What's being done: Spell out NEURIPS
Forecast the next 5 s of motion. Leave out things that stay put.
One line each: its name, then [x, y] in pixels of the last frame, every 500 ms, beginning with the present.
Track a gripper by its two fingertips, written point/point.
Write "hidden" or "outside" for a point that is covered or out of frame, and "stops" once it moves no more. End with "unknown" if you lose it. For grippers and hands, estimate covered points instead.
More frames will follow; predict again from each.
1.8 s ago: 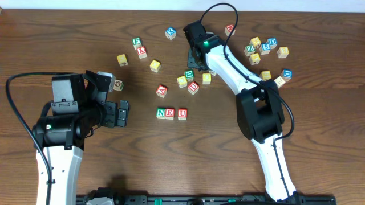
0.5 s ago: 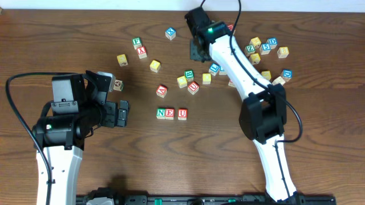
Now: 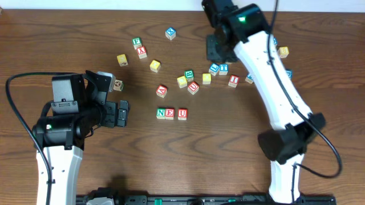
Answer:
right gripper: [212, 56]/[224, 57] [199, 79]/[212, 80] [200, 95]/[213, 96] [201, 110]/[213, 111] [202, 123]/[213, 124] [200, 124]/[212, 125] [198, 125]/[208, 126] [194, 120]/[205, 121] [190, 118]/[201, 119] [187, 119]/[198, 120] [186, 121]/[197, 121]

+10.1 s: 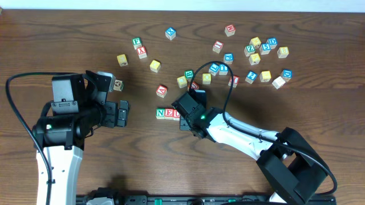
right gripper: [185, 121]/[196, 121] [185, 121]/[197, 122] [185, 121]/[198, 122] [187, 123]/[201, 123] [196, 114]/[213, 115] [211, 99]/[230, 100] [225, 84]/[246, 85] [224, 76]/[246, 79] [217, 72]/[240, 77] [224, 73]/[247, 80] [225, 78]/[244, 84]

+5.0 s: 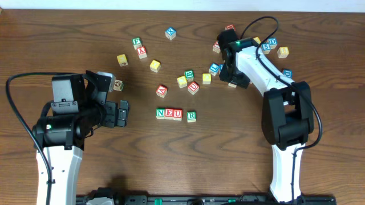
right gripper: [225, 78]/[244, 84] [228, 80]/[241, 84] [226, 75]/[239, 78] [223, 68]/[236, 70] [213, 67]/[226, 68] [211, 94]/[223, 95] [210, 120]/[221, 121] [204, 132]/[214, 132] [201, 128]/[212, 129] [199, 126]/[210, 127] [197, 125]/[208, 126]

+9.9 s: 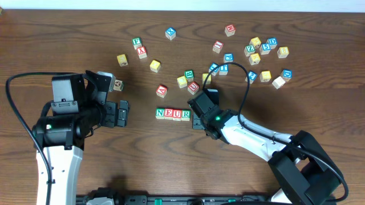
right gripper: [197, 121]/[208, 121] [196, 121]/[206, 121] [195, 121]/[206, 121] [195, 121]/[206, 121] [196, 122]/[209, 122] [199, 121]/[213, 122] [204, 119]/[217, 122] [202, 119]/[215, 122] [199, 119]/[212, 122] [197, 119]/[210, 121] [196, 118]/[210, 120]

